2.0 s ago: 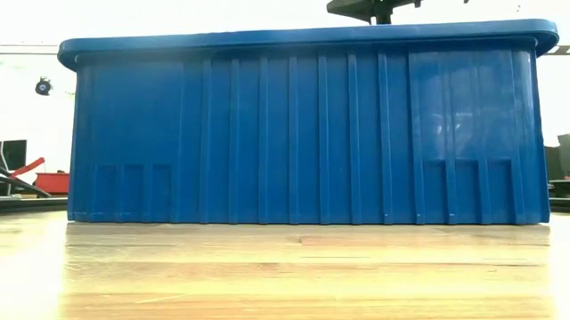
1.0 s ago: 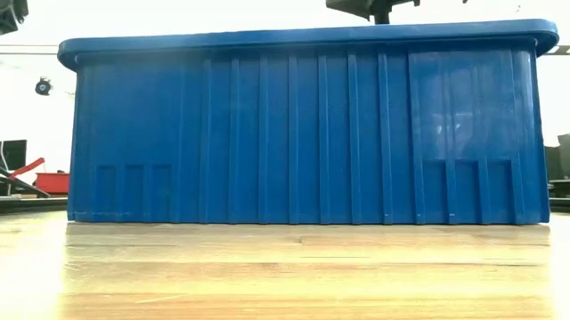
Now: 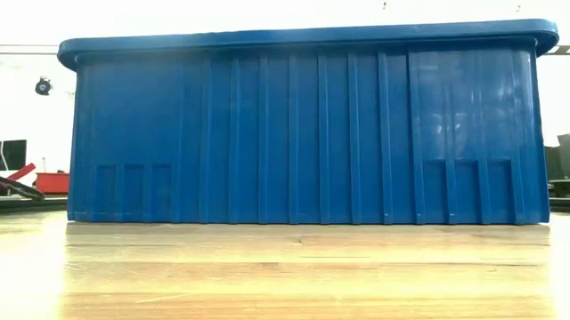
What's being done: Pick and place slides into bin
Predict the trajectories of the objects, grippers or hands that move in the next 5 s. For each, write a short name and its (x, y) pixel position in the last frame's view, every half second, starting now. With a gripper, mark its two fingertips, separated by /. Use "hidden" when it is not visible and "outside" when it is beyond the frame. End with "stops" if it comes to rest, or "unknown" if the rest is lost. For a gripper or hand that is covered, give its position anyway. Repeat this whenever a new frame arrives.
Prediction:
black slide sandal: hidden hidden hidden (283, 0) hidden (298, 1) (299, 2) (281, 10) (280, 16) (293, 15) (306, 14)

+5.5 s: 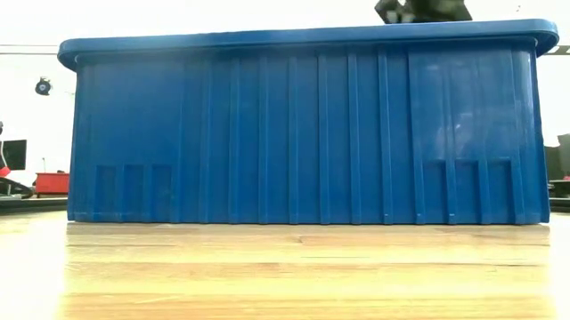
blue plastic bin: (308, 127) (324, 127) (324, 127) (324, 127) (324, 127) (324, 127) (324, 127) (322, 127) (318, 127) stops
right gripper: (387, 67)/(419, 67) (405, 102)/(450, 102) (412, 97)/(460, 97) (419, 92)/(470, 92) (420, 90)/(475, 90) (412, 92)/(470, 92) (404, 95)/(465, 95) (399, 97)/(462, 97) (397, 99)/(459, 99) (423, 84)/(494, 84) (415, 46)/(436, 46)

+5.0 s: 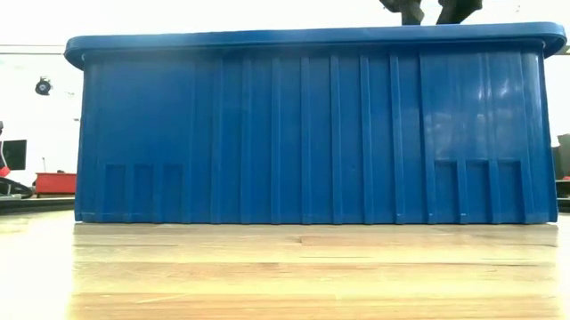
right gripper: (415, 46)/(436, 46) (423, 89)/(459, 89) (401, 102)/(445, 102) (401, 111)/(445, 111) (392, 120)/(432, 120) (379, 129)/(414, 129) (361, 126)/(392, 126) (354, 115)/(379, 115) (390, 68)/(406, 68) (425, 22)/(432, 21) (452, 34)/(462, 33)

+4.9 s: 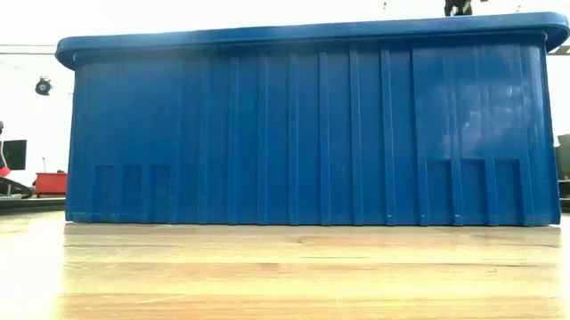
left gripper: outside outside outside outside (162, 28)/(168, 27) (144, 22)/(147, 18) (141, 35)/(142, 30) (141, 45)/(142, 40) stops
right gripper: (452, 37)/(463, 37) (453, 21)/(459, 17) (456, 22)/(459, 17) (460, 36)/(463, 31) (463, 49)/(467, 44) stops

